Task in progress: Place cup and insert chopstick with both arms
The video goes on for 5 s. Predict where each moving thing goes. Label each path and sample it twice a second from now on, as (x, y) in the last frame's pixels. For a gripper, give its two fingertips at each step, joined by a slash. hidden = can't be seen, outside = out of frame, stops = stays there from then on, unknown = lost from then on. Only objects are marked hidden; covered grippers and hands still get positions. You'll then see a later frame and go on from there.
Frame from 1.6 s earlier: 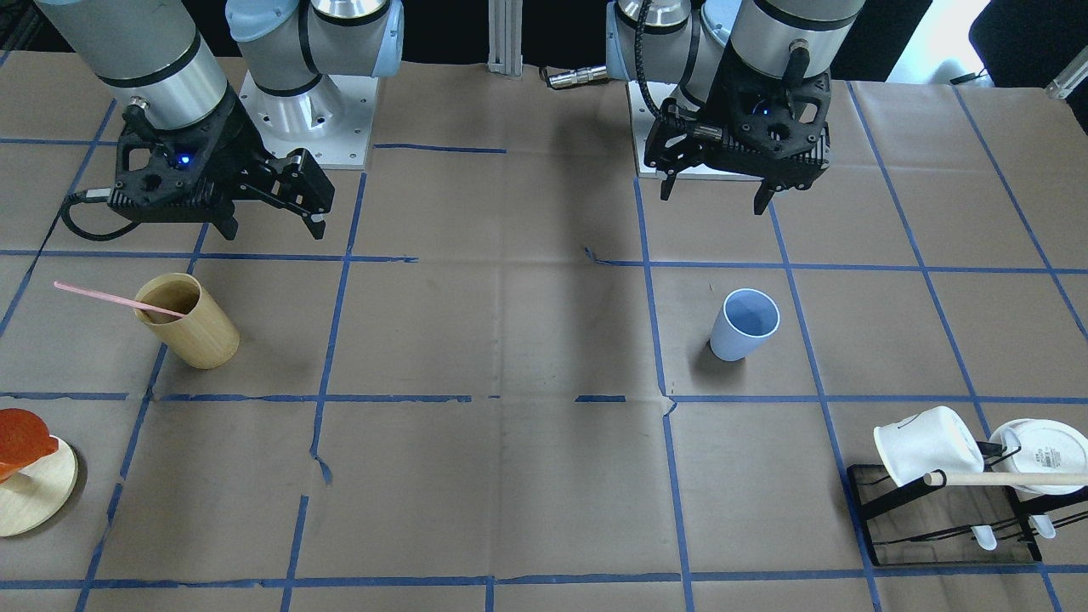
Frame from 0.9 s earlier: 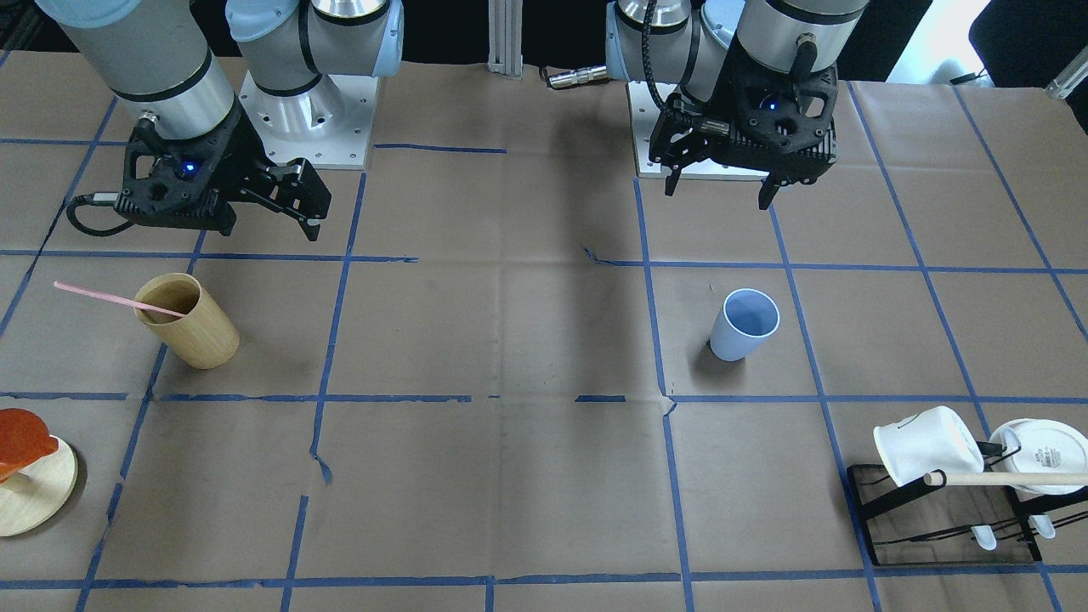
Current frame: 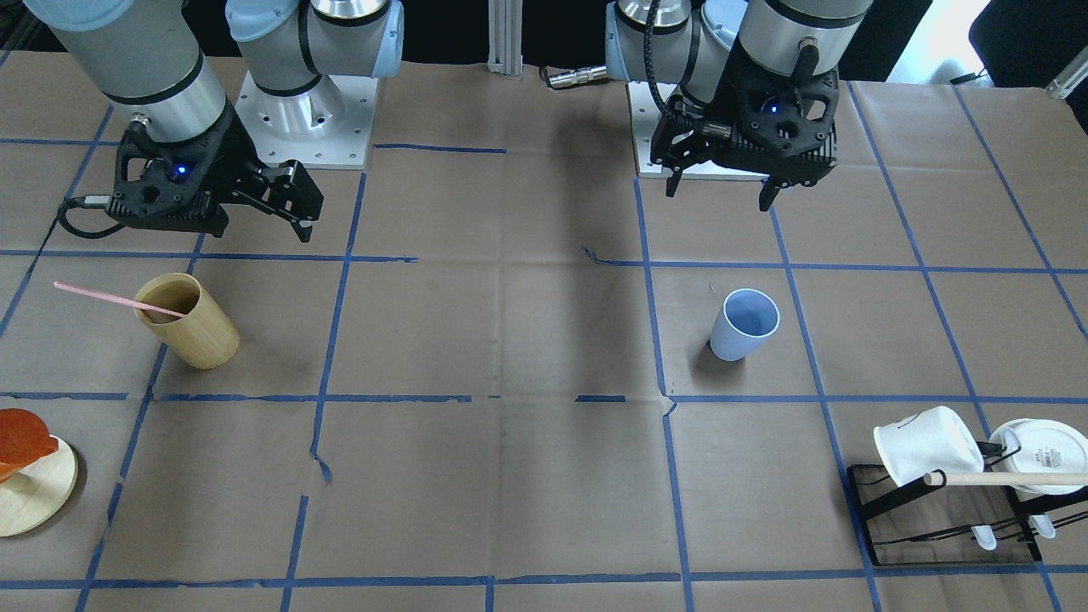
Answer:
light blue cup: (743, 325) (743, 325) (743, 325) (743, 325) (743, 325) (742, 325) (733, 328) (724, 331) (656, 339) (572, 349) (521, 358)
robot's left gripper: (758, 204)/(673, 191) (762, 223)/(680, 212) (787, 273)/(714, 266) (775, 305)/(709, 299) (757, 311)/(695, 306) (744, 308)/(687, 303) (724, 312)/(700, 310) (711, 316)/(708, 316) (642, 321)/(639, 321) (533, 333)/(530, 333) (490, 348)/(487, 347)
robot's right gripper: (305, 236)/(226, 231) (251, 239)/(169, 248) (149, 226)/(73, 268) (129, 225)/(76, 282) (121, 243)/(76, 301) (126, 258)/(94, 317) (121, 261)/(98, 318) (114, 257)/(93, 312) (114, 266)/(99, 306) (114, 268)/(101, 301) (109, 277)/(102, 295)

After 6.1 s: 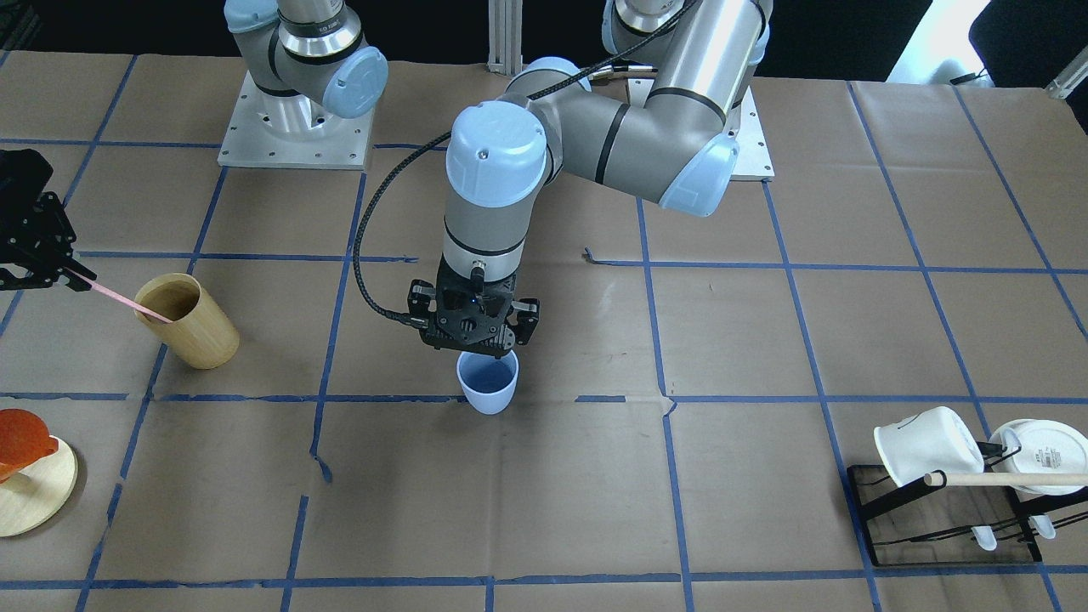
pink chopstick: (121, 297) (107, 295) (94, 293) (128, 280) (184, 261) (265, 259) (387, 284) (421, 300) (443, 315) (451, 328) (456, 342)
robot's left gripper: (491, 352)/(447, 345) (561, 288)/(484, 270) (680, 234)/(597, 224) (712, 198)/(629, 194) (722, 185)/(639, 182) stops
robot's right gripper: (90, 281)/(87, 287) (63, 278)/(59, 284) (38, 266)/(33, 272) (33, 238)/(28, 245) (107, 212)/(100, 218) (250, 227)/(242, 233) (364, 248)/(358, 254) (399, 261)/(393, 267) (415, 278)/(410, 283) (430, 286)/(425, 292) (439, 297)/(430, 308)

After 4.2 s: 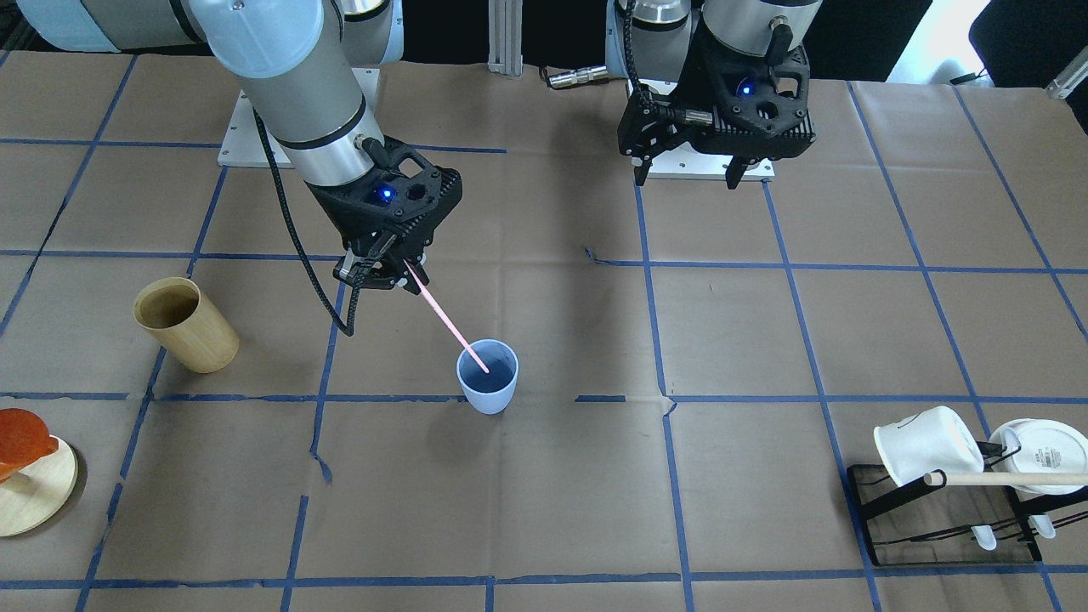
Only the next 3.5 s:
pink chopstick: (449, 320) (453, 333) (457, 347) stops
robot's right gripper: (420, 282)/(416, 287) (433, 292)/(429, 297) (446, 291)/(424, 317) (428, 279)/(369, 332) (319, 239)/(230, 264) (301, 204)/(214, 206) (314, 186)/(230, 184) (304, 188)/(219, 183)

